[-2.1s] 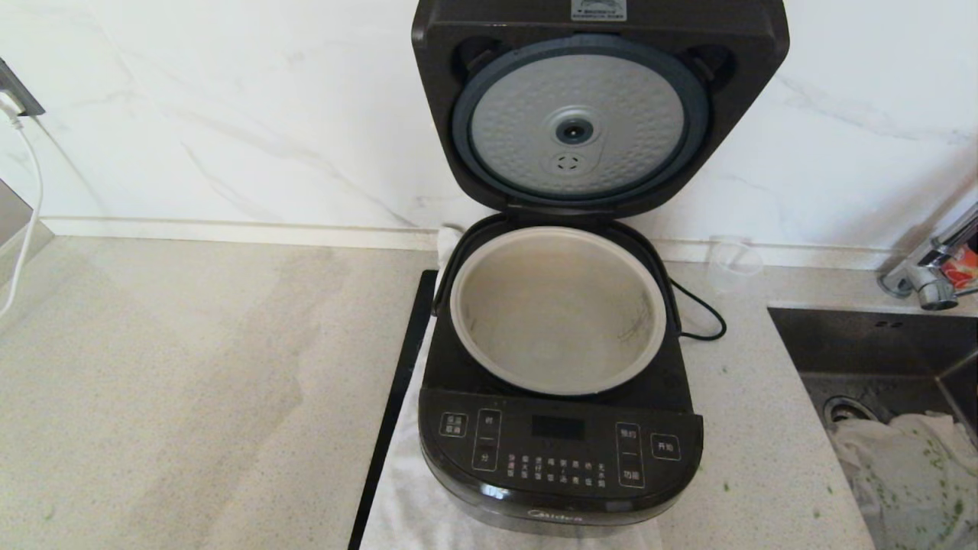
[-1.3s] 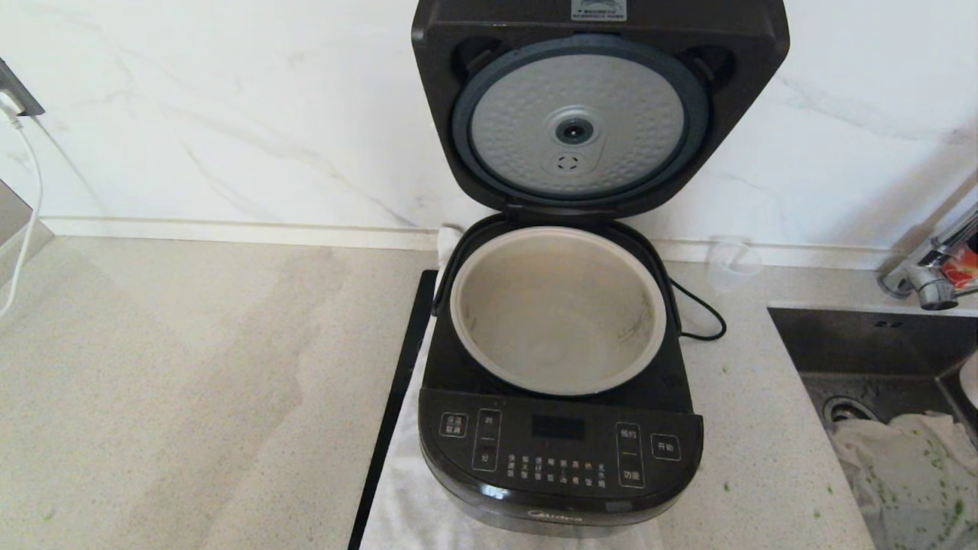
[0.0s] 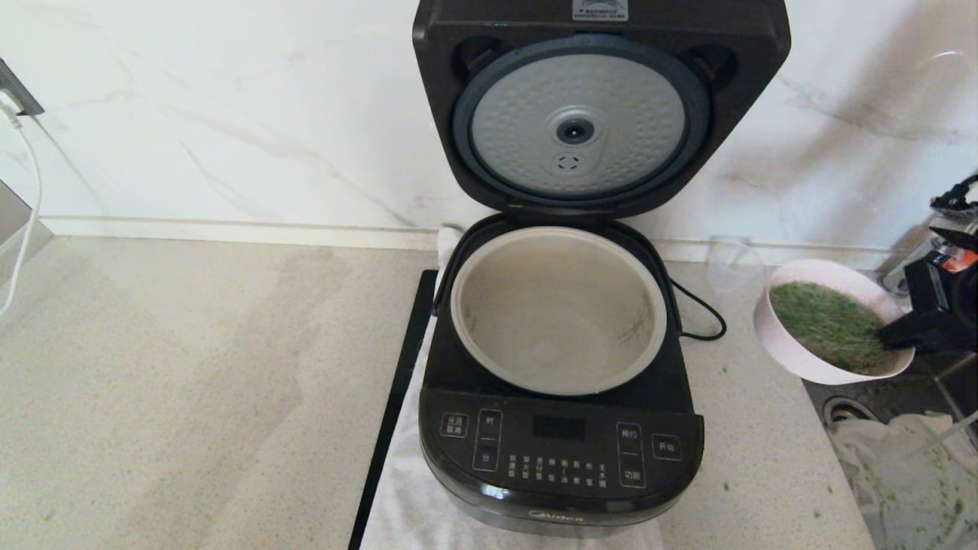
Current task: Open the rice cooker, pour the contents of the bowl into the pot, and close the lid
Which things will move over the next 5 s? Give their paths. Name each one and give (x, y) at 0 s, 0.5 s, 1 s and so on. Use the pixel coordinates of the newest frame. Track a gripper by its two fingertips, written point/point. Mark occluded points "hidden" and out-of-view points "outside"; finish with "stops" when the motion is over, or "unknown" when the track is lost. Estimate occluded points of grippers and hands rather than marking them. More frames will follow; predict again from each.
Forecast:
pink bowl: (834, 322) (766, 292) (674, 292) (617, 305) (578, 308) (568, 294) (558, 280) (567, 252) (576, 224) (585, 199) (577, 206)
chopped green vegetables: (833, 325) (759, 296) (663, 295) (606, 310) (568, 315) (558, 303) (549, 292) (548, 306) (548, 320) (547, 333) (547, 338)
robot's right gripper: (858, 350)/(861, 351) (789, 318)/(792, 320) (704, 315)/(706, 316) (644, 323)/(646, 324) (603, 330)/(605, 331) (584, 330)/(587, 330) (596, 293)/(598, 293) (590, 289)/(592, 289) (609, 236)/(612, 236) (629, 196)/(632, 196) (624, 203)/(627, 203)

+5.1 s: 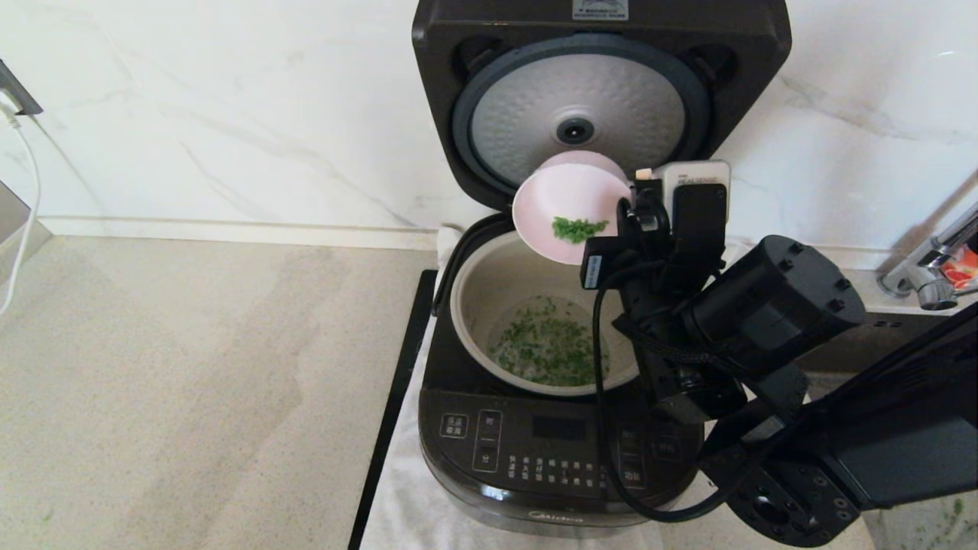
pink bowl: (575, 208) (568, 202) (562, 205) (564, 190) (627, 258) (797, 289) (937, 328) (976, 368) hidden hidden hidden
robot's right gripper: (619, 203)/(622, 203) (620, 196)/(623, 196) (606, 204)/(609, 204) (604, 196)/(606, 196) (663, 274)/(665, 275) (830, 317)/(833, 318) outside outside outside outside outside

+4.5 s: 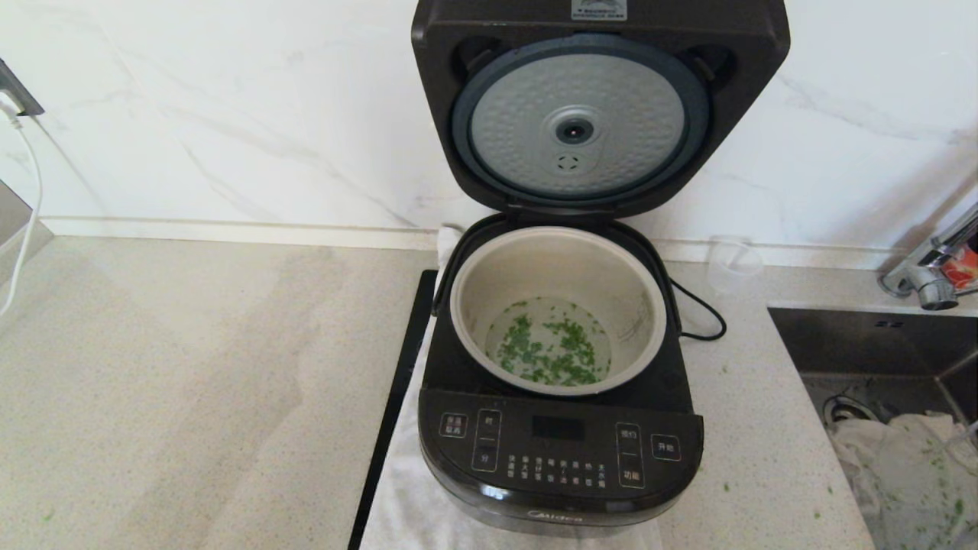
pink bowl: hidden hidden hidden hidden hidden hidden (734, 294) (648, 288) (588, 289) (556, 278) (546, 269)
robot's right gripper: outside outside outside outside (930, 362)/(932, 364) (838, 342)/(840, 344) (760, 323)/(762, 324) (671, 317)/(673, 318) (615, 308)/(617, 309) (584, 304)/(586, 304) (589, 282)/(591, 282)

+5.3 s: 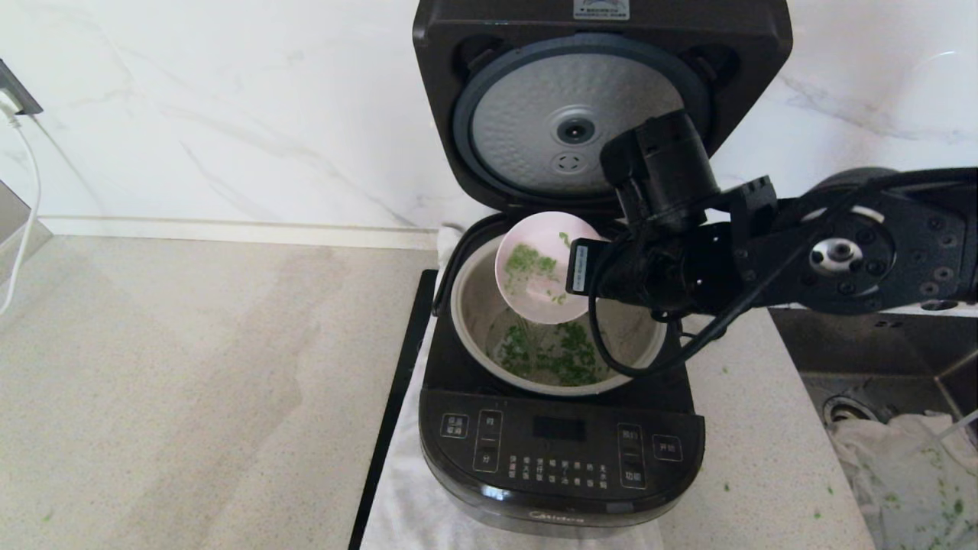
pink bowl: (552, 267) (563, 226) (579, 187) (584, 172) (585, 205) (653, 237) (812, 265) (931, 296) hidden hidden hidden
robot's right gripper: (591, 274)/(593, 274) (605, 223)/(607, 223) (641, 152)/(644, 152) (625, 173)/(628, 173) (630, 198)/(633, 198) (696, 231)/(698, 231) (837, 271)/(840, 271) (960, 322)/(962, 323) outside outside outside

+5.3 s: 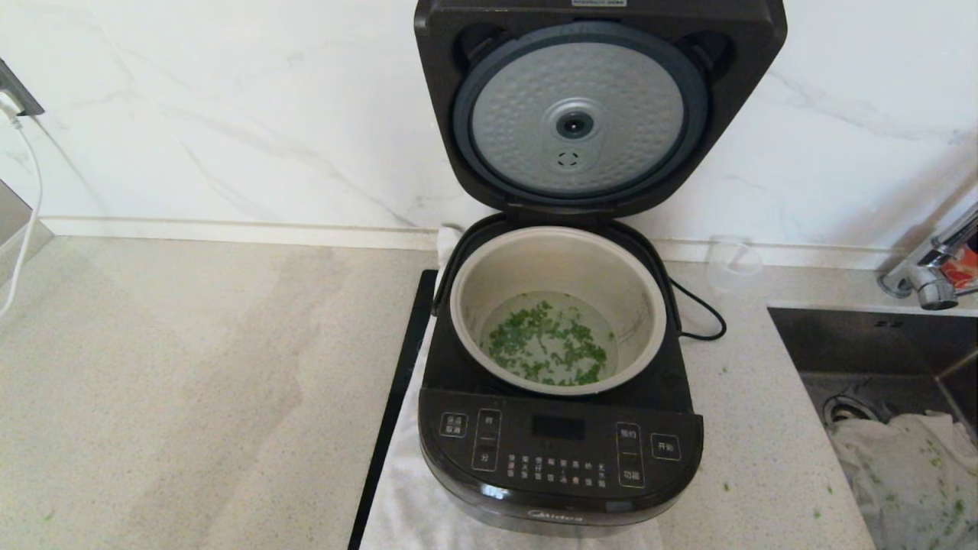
pink bowl: hidden hidden hidden (973, 369) (895, 333) (808, 294) (727, 282) (640, 278) (577, 270) (559, 255) (557, 240)
robot's right gripper: outside outside outside outside (917, 365)/(918, 366) (827, 323)/(829, 324) (754, 292)/(757, 293) (655, 301)/(658, 302) (607, 291)/(609, 292) (590, 270)/(592, 270) (594, 253)/(596, 254)

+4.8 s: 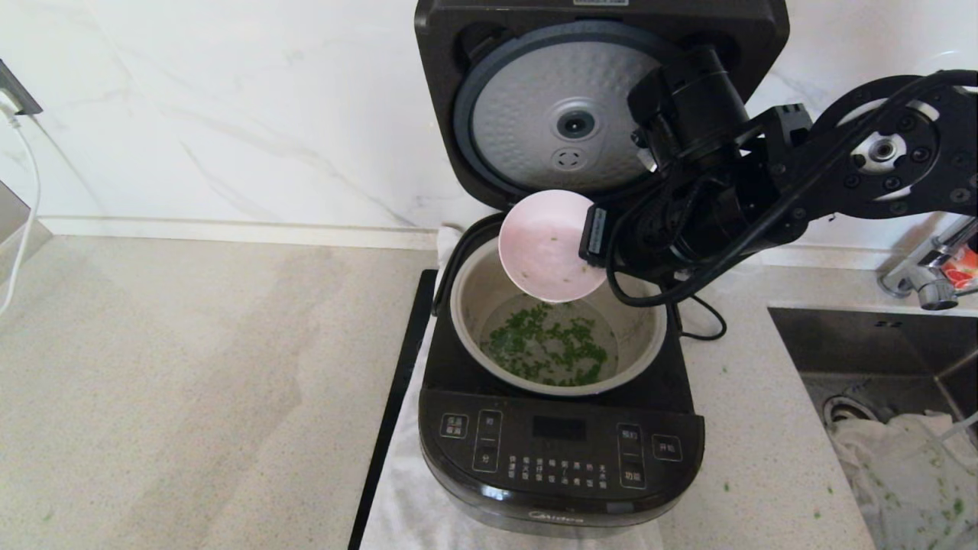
pink bowl: (556, 246) (557, 231) (562, 220) (566, 197) (559, 186) (548, 185) (548, 181) (616, 199) (709, 224) (867, 294) (860, 402)
robot's right gripper: (592, 263)/(594, 263) (596, 244)/(598, 245) (600, 227)/(602, 227) (608, 184)/(610, 184) (606, 168)/(608, 168) (591, 176)/(593, 175) (596, 171)/(599, 171) (622, 181)/(625, 181) (734, 220)/(737, 220) (902, 301)/(905, 301) (881, 426)/(883, 427)

